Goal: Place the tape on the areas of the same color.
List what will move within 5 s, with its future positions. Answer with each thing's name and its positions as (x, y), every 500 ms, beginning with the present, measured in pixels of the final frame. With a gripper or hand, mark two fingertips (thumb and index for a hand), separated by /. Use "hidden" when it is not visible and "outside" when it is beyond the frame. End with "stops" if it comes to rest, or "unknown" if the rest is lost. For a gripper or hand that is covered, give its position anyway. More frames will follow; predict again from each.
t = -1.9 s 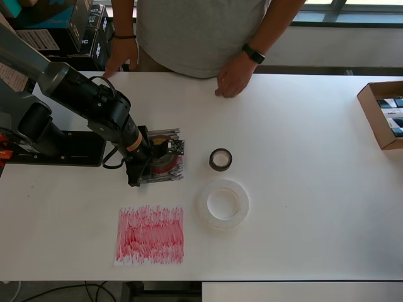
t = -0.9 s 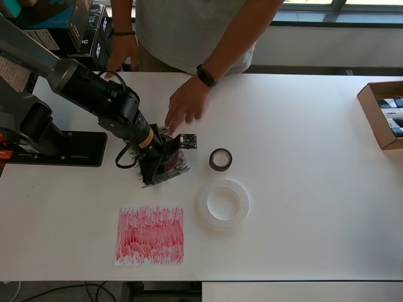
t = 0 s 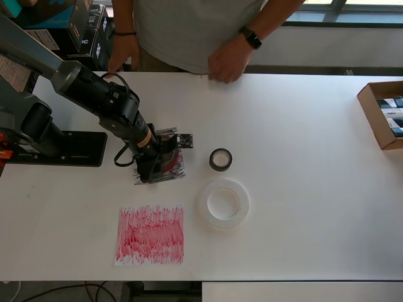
red tape roll: (161, 154) (161, 154) (162, 153) (161, 151) (140, 174) (134, 225) (161, 251) (159, 241) (157, 231) stops
hand on the left: (134, 69)/(107, 77) (133, 70)/(106, 77) (133, 67)/(105, 76) (134, 53)/(114, 64) (152, 52)/(148, 60) (174, 83)/(167, 91) (187, 116)/(177, 133) (201, 102)/(194, 113) (215, 88)/(211, 93) (221, 102)/(217, 109) (225, 145)/(221, 154)
hand on the right: (210, 74)/(211, 79) (247, 75)/(253, 79) (251, 74)/(256, 77) (237, 58)/(243, 62) (249, 49)/(254, 52) (272, 69)/(276, 72) (280, 67)/(283, 68) (278, 91)/(278, 84) (276, 115)/(273, 99) stops
robot's right gripper: (159, 159)/(159, 170) (157, 161)/(158, 171) (158, 165)/(158, 169) (160, 159)/(159, 163) (127, 187)/(125, 192) (115, 250)/(111, 255) (157, 271)/(155, 276) (153, 248)/(151, 253) (151, 246)/(149, 251) (151, 245)/(149, 250) (152, 242)/(148, 253)

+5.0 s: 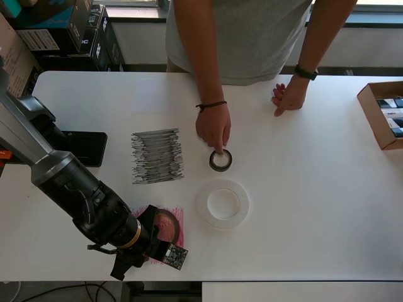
small black tape roll: (220, 160) (185, 199) (159, 223) (145, 223) (142, 218) stops
hand on the left: (225, 145)/(221, 154) (193, 185)/(188, 194) (170, 213)/(163, 220) (160, 212)/(146, 221) (194, 135)/(183, 142) (221, 88)/(215, 94) stops
robot's right gripper: (152, 242)/(148, 253) (153, 250)/(146, 263) (166, 198)/(161, 212) (187, 126)/(188, 137) (208, 87)/(211, 96) (214, 108)/(215, 118) (206, 146)/(205, 158) (212, 173)/(210, 185) (204, 208)/(199, 219) (200, 206)/(195, 216) (221, 213)/(215, 223)

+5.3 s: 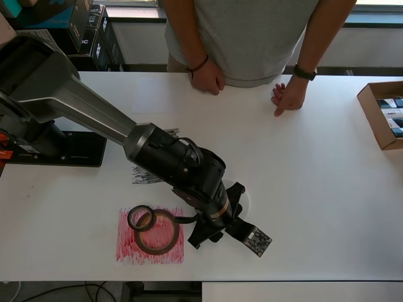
white tape roll: (223, 204) (223, 204) (223, 204) (222, 205) (221, 200) (221, 171) (210, 176) stops
robot's right gripper: (229, 221)/(222, 231) (224, 217)/(219, 227) (218, 217)/(214, 227) (214, 217)/(211, 224) (214, 218)/(212, 224) (224, 159)/(224, 160) (215, 103)/(215, 103) (215, 127)/(215, 127) (207, 182)/(206, 183) (214, 197)/(211, 206) (215, 187)/(213, 199)

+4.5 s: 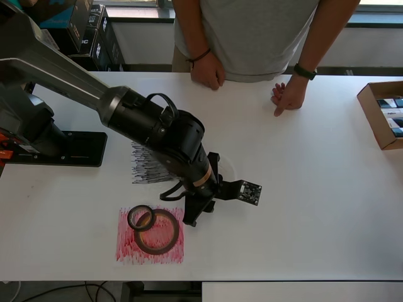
white tape roll: (210, 177) (210, 177) (209, 176) (209, 177) (209, 177) (209, 178) (207, 175) (206, 175) (214, 155) (230, 99) (191, 70)
hand on the left: (222, 84)/(216, 89) (222, 85)/(216, 90) (222, 85)/(216, 90) (222, 85)/(216, 90) (222, 85)/(216, 90) (222, 85)/(216, 90) (221, 85)/(215, 90) (221, 84)/(215, 89) (221, 81)/(215, 86) (220, 72)/(215, 77) (193, 45)/(187, 50)
hand on the right: (276, 116)/(272, 99) (276, 116)/(272, 99) (276, 116)/(272, 99) (276, 116)/(272, 99) (276, 116)/(272, 99) (276, 116)/(272, 99) (276, 116)/(272, 99) (276, 116)/(272, 99) (276, 116)/(272, 99) (276, 116)/(272, 99) (267, 102)/(266, 93)
robot's right gripper: (214, 197)/(211, 206) (215, 187)/(213, 199) (205, 183)/(202, 194) (202, 185)/(200, 197) (202, 182)/(199, 194) (204, 188)/(201, 199) (204, 186)/(203, 195) (202, 190)/(201, 195) (211, 193)/(209, 199) (225, 114)/(226, 120) (191, 77)/(192, 81)

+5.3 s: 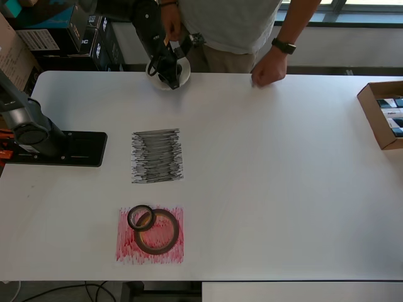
white tape roll: (168, 70) (155, 87) (160, 89) (160, 91) (158, 94) stops
hand on the left: (176, 40)/(168, 44) (169, 34)/(162, 36) (167, 38)/(161, 41) (169, 42)/(162, 45) (173, 46)/(166, 47) (175, 53)/(169, 56) (179, 58)/(172, 61) (180, 59)/(174, 63) stops
hand on the right: (253, 83)/(258, 86) (239, 53)/(245, 59) (247, 53)/(252, 58) (237, 79)/(242, 84) (219, 118)/(224, 125) (254, 80)/(261, 81) stops
robot's right gripper: (173, 80)/(175, 84) (159, 95)/(161, 99) (164, 98)/(166, 101) (164, 98)/(166, 102) (166, 97)/(169, 103) (165, 87)/(168, 94) (160, 99)/(162, 108) (144, 159)/(140, 171) (133, 204)/(128, 217) (147, 214)/(145, 226) (153, 204)/(152, 216)

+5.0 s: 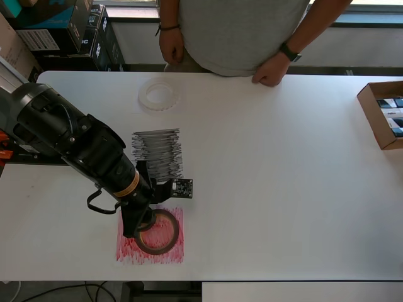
robot's right gripper: (153, 204)/(152, 216) (145, 200)/(144, 211) (146, 201)/(145, 212) (146, 195)/(145, 206) (146, 195)/(145, 206) (144, 197)/(143, 208) (144, 198)/(143, 208) (144, 198)/(143, 208) (145, 204)/(145, 204) (145, 201)/(144, 203) (138, 204)/(137, 210)

